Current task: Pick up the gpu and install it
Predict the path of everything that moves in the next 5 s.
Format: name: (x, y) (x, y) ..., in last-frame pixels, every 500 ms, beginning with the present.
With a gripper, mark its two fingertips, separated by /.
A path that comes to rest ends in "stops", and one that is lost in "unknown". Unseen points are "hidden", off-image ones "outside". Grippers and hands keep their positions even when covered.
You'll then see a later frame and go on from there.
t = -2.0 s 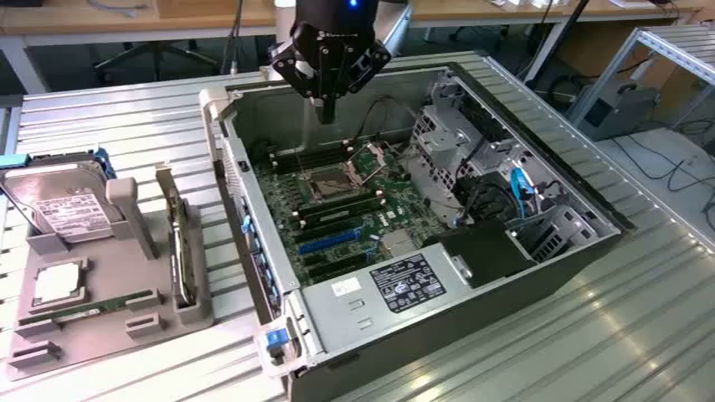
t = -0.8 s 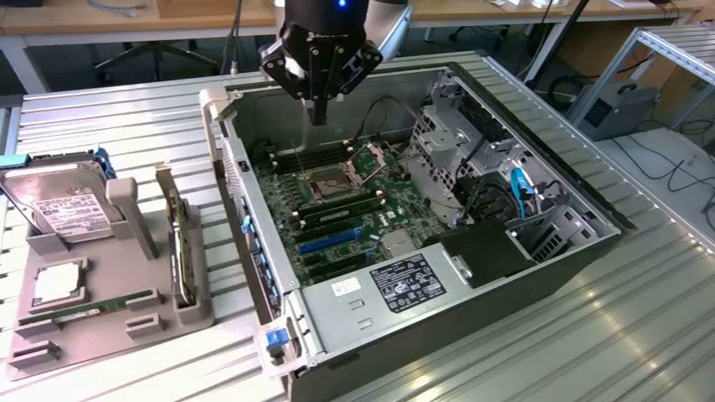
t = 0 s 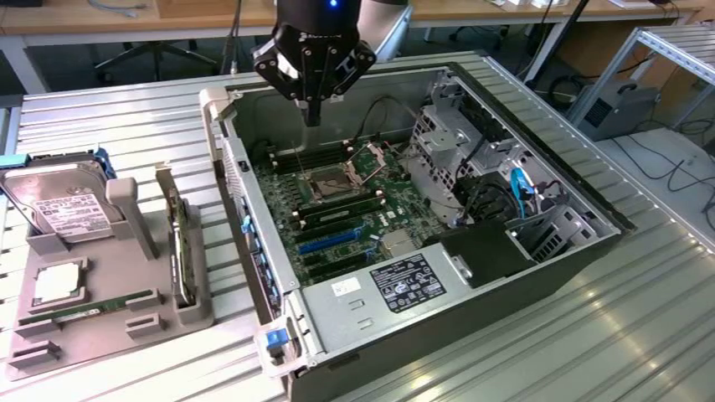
gripper: (311, 121)/(311, 121) (308, 122)/(308, 122) (305, 122)/(305, 122) (303, 123)/(302, 123) (300, 123)/(299, 123) (297, 124)/(296, 124) (295, 124)/(295, 124) (292, 125)/(292, 125) (290, 125)/(290, 125) stops

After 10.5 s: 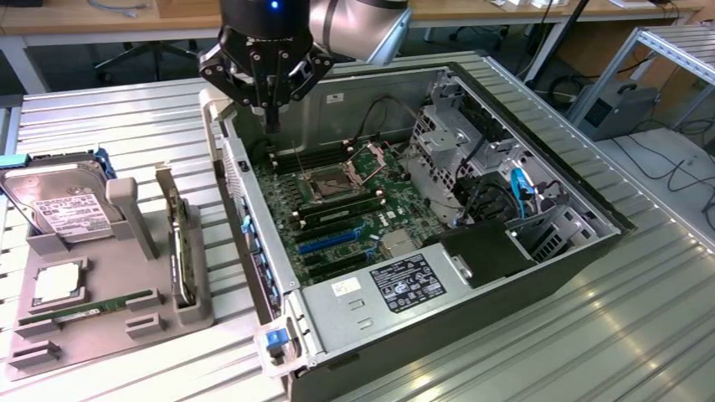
gripper: (271, 128)/(271, 128) (270, 128)/(269, 129) (268, 129)/(268, 129) (267, 129)/(266, 129) (265, 129)/(265, 129) (264, 129)/(263, 130) (262, 130)/(262, 130) (261, 130)/(260, 130) (259, 130)/(258, 130) (256, 131)/(255, 131) (252, 132)/(252, 132)

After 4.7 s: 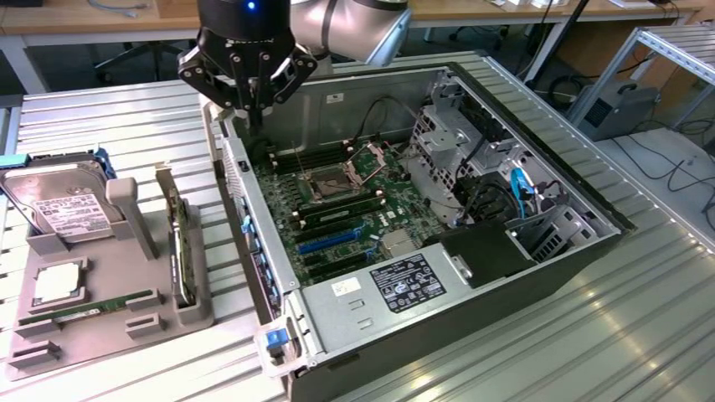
gripper: (254, 131)/(253, 131) (251, 132)/(250, 132) (248, 132)/(247, 132) (243, 133)/(243, 133) (239, 134)/(239, 134) (237, 134)/(236, 134) (234, 135)/(233, 135) (231, 135)/(231, 135) (229, 136)/(229, 136) (226, 136)/(225, 136) (223, 137)/(222, 137)

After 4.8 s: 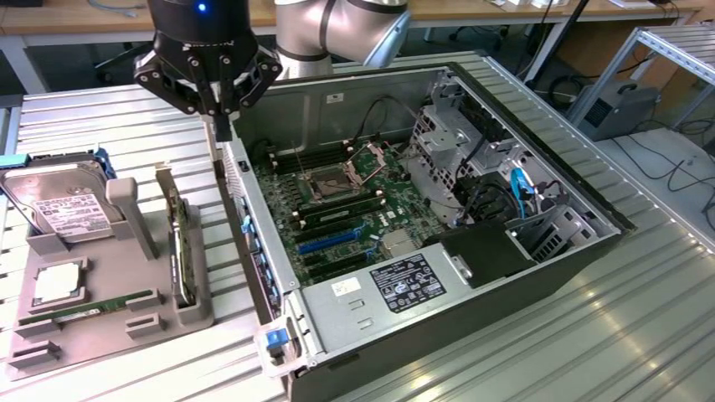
gripper: (224, 136)/(223, 137) (221, 137)/(220, 137) (219, 137)/(218, 137) (215, 138)/(215, 138) (213, 138)/(213, 138) (210, 139)/(210, 139) (206, 140)/(205, 140) (203, 140)/(203, 140) (200, 141)/(200, 141) (197, 141)/(197, 141) (194, 142)/(194, 142)

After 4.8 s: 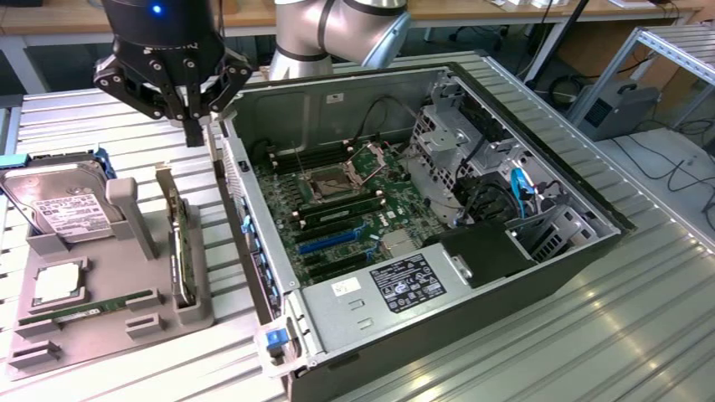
gripper: (196, 141)/(195, 142) (193, 142)/(192, 142) (190, 143)/(189, 143) (187, 143)/(186, 143) (184, 144)/(183, 144) (181, 144)/(180, 144) (178, 145)/(177, 145) (175, 145)/(175, 145) (173, 146)/(172, 146) (170, 146)/(170, 147) (165, 147)/(164, 148)

